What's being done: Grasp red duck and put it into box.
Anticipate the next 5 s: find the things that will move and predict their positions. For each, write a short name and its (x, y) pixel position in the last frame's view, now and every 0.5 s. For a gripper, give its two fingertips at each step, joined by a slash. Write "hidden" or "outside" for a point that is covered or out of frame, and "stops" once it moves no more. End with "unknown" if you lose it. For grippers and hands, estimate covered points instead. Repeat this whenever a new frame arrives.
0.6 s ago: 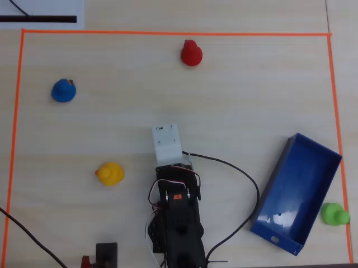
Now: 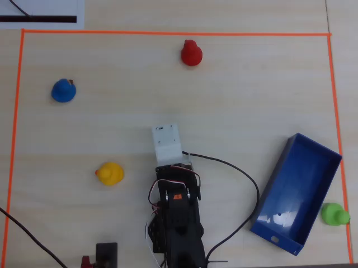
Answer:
gripper: (173, 166)/(173, 166) (173, 166)/(173, 166) (173, 166)/(172, 166) (173, 166)/(172, 166) (171, 147)/(171, 147) (174, 83)/(174, 83) (186, 42)/(176, 40) (190, 37)/(175, 35) (199, 37)/(179, 34) (203, 44)/(179, 40) (202, 47)/(183, 44)

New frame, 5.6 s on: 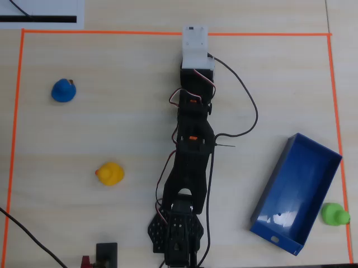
gripper: (205, 46)/(201, 46) (242, 59)/(238, 56) (335, 128)/(332, 123) (334, 191)/(332, 186) (316, 197)/(314, 192) (316, 192)/(311, 183) (316, 178)/(314, 175) (216, 93)/(216, 93) (171, 156)/(171, 156) (172, 165)/(172, 165) (173, 167)/(173, 167)

